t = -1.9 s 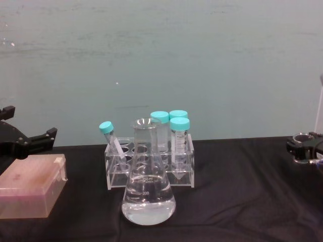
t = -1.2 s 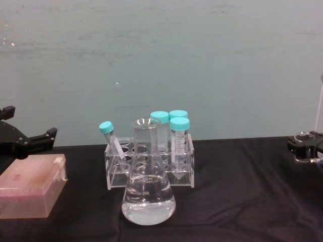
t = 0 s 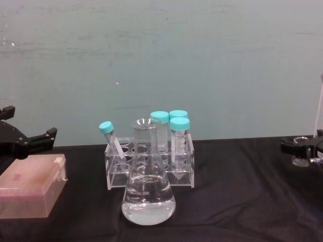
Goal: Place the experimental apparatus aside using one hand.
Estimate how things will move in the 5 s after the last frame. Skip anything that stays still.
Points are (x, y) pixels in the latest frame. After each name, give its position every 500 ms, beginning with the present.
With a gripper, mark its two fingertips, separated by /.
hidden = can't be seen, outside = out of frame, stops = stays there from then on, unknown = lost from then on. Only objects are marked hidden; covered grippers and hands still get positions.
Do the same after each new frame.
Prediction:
robot's right gripper: (286, 141)/(318, 133) (284, 139)/(319, 130) (274, 121)/(310, 108) (250, 115)/(283, 100) (229, 113)/(260, 94) (211, 127)/(237, 105) (190, 141)/(212, 117) (177, 144)/(198, 119) (167, 148)/(186, 122) (161, 145)/(180, 121) (153, 144)/(171, 121)

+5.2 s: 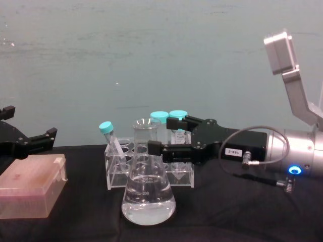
conical flask with clear liquid: (148, 177) (148, 177) (148, 177) (148, 177) (148, 177) (148, 177) (148, 177) (148, 177) (148, 174) (149, 172) (157, 165)
robot's right gripper: (149, 145)/(167, 122) (142, 146)/(160, 122) (135, 147)/(153, 123) (133, 148)/(151, 124) (130, 147)/(149, 124) (130, 148)/(149, 124) (131, 147)/(149, 124) (134, 142)/(144, 128) (135, 140)/(144, 129) (136, 135)/(145, 124) (142, 127)/(151, 116)

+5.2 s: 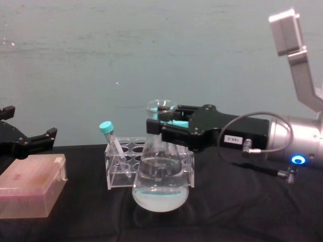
conical flask with clear liquid: (160, 162) (189, 155) (217, 149) (249, 141) (282, 141) (302, 143) (309, 144) (315, 145) (317, 145) stops
robot's right gripper: (149, 123)/(159, 112) (175, 119)/(184, 109) (206, 110)/(217, 101) (240, 103)/(253, 96) (273, 102)/(288, 96) (298, 106)/(315, 101) (302, 107)/(319, 101) (307, 109)/outside (310, 108)/outside (311, 109)/outside (313, 109)/outside

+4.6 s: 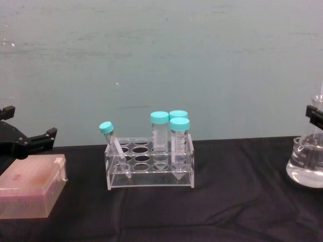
robot's right gripper: (311, 109)/outside (313, 109)/outside (310, 111)/outside (308, 114)/outside (307, 114)/outside (307, 115)/outside (304, 115)/outside (297, 117)/outside (296, 116)/outside (296, 104)/outside (294, 77)/outside

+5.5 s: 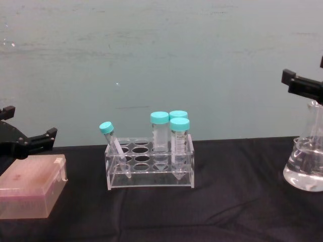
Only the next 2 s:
robot's right gripper: (286, 75)/outside (304, 108)/outside (322, 143)/outside outside outside

